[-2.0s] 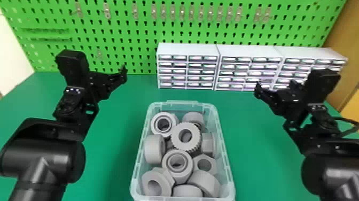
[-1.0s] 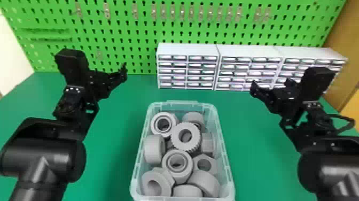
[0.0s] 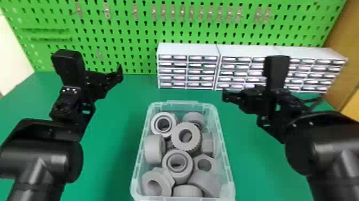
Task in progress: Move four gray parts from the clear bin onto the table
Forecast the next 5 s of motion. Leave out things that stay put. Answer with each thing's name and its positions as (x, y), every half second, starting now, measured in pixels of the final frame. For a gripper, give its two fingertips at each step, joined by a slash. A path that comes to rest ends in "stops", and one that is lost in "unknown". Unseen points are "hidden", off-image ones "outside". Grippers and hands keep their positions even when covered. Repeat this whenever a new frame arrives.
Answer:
robot's left gripper: (87, 60)/(121, 65) (89, 61)/(122, 66) (90, 60)/(124, 65) (94, 63)/(127, 67) (97, 60)/(129, 63) (100, 59)/(132, 62) (99, 60)/(132, 61) (99, 65)/(130, 66) (100, 69)/(131, 70) stops
robot's right gripper: (225, 88)/(254, 85) (206, 103)/(234, 97) (199, 118)/(227, 109) (192, 132)/(219, 123) (191, 133)/(218, 124) (191, 134)/(217, 125) (190, 135)/(216, 125) (190, 133)/(215, 123) (186, 132)/(210, 121) (184, 133)/(206, 121) (186, 133)/(205, 121)

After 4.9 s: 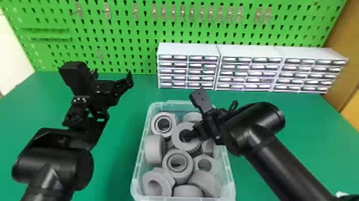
gray toothed gear: (186, 138) (188, 134) (190, 129) (188, 118) (205, 93) (246, 109) (245, 144) (245, 160) (250, 170) (252, 174) (251, 177)
robot's left gripper: (100, 71)/(131, 72) (101, 72)/(131, 73) (101, 72)/(131, 73) (100, 73)/(131, 74) (99, 74)/(130, 75) (98, 74)/(129, 75) (101, 74)/(131, 75) (104, 76)/(134, 78) (106, 76)/(136, 78) stops
robot's right gripper: (185, 133)/(206, 121) (189, 127)/(198, 121) (189, 125)/(195, 121) (191, 111)/(196, 107) (211, 87)/(218, 84) (251, 105)/(259, 103) (249, 141)/(257, 140) (248, 158)/(256, 157) (254, 170)/(262, 169) (257, 172)/(265, 171) (252, 174)/(272, 172)

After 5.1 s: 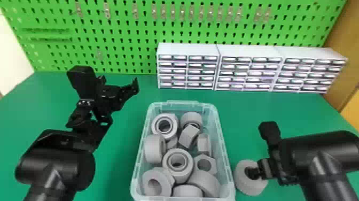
robot's right gripper: (252, 174)/(272, 172) (253, 173)/(273, 171) (254, 160)/(274, 158) (255, 126)/(275, 123) (224, 115)/(243, 108) (191, 137)/(207, 127) (184, 152)/(199, 142) (183, 157)/(198, 146) (183, 158)/(197, 147) (188, 158)/(203, 148) (187, 159)/(202, 150)

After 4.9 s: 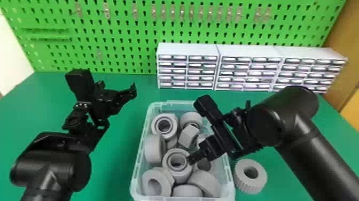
gray ring bearing: (178, 166) (178, 166) (178, 166) (178, 166) (178, 165) (178, 165) (179, 165) (179, 161) (180, 153) (184, 130) (210, 113)
robot's right gripper: (187, 159)/(202, 150) (187, 160)/(202, 150) (187, 158)/(202, 148) (185, 159)/(200, 149) (180, 156)/(195, 146) (179, 157)/(194, 147) (180, 158)/(192, 149) (183, 151)/(187, 147) (182, 148)/(187, 144) (185, 124)/(190, 121) (214, 104)/(220, 101)

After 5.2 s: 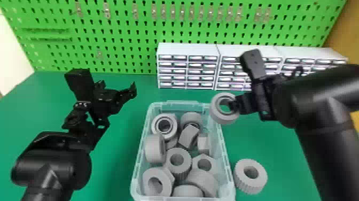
gray ring bearing: (225, 108) (253, 126) (258, 138) (253, 145) (249, 150) stops
robot's right gripper: (232, 104)/(238, 102) (263, 120)/(269, 119) (265, 137)/(272, 136) (257, 143)/(263, 143) (254, 146)/(260, 145) (251, 145)/(264, 144) (251, 143)/(265, 142) (250, 123)/(266, 121) (230, 112)/(247, 106) (206, 119)/(221, 112) (191, 128)/(205, 119)

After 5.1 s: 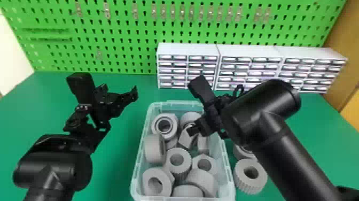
robot's right gripper: (189, 129)/(203, 120) (186, 135)/(200, 126) (187, 135)/(201, 126) (187, 133)/(201, 123) (184, 127)/(197, 117) (178, 121)/(191, 111) (169, 121)/(181, 111) (166, 128)/(178, 117) (166, 122)/(177, 110) (167, 120)/(177, 109) (167, 118)/(178, 107)

